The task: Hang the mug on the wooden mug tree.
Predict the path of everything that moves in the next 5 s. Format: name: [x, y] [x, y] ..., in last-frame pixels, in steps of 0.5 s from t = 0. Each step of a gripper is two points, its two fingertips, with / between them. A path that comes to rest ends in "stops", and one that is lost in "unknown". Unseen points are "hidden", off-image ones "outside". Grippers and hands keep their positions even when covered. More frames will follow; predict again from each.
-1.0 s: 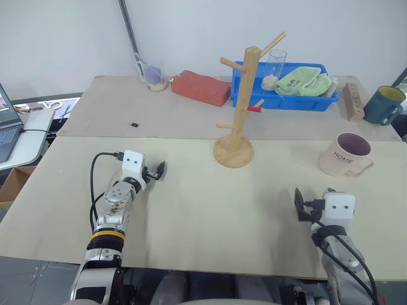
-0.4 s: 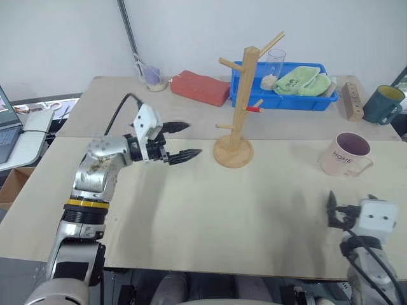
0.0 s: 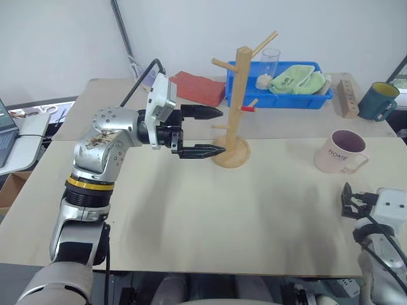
pink HOME mug: [340, 151] [340, 151] [340, 151] [340, 152] [340, 149] [322, 133] [268, 132] [253, 131] [248, 131] [241, 131] [226, 128]
left gripper: [226, 150]/[223, 114] [227, 151]/[222, 116] [227, 151]/[221, 116] [226, 150]/[220, 115] [224, 148]/[217, 113] [216, 141]/[207, 108] [198, 131]/[187, 103] [195, 127]/[183, 99] stops
right gripper: [347, 182]/[383, 188] [354, 168]/[388, 172] [353, 163]/[384, 166] [354, 162]/[378, 164] [356, 159]/[362, 158] [340, 138]/[345, 135] [282, 127]/[284, 123] [266, 123]/[268, 118] [260, 122]/[262, 117] [253, 122]/[255, 117] [245, 134]/[261, 110]

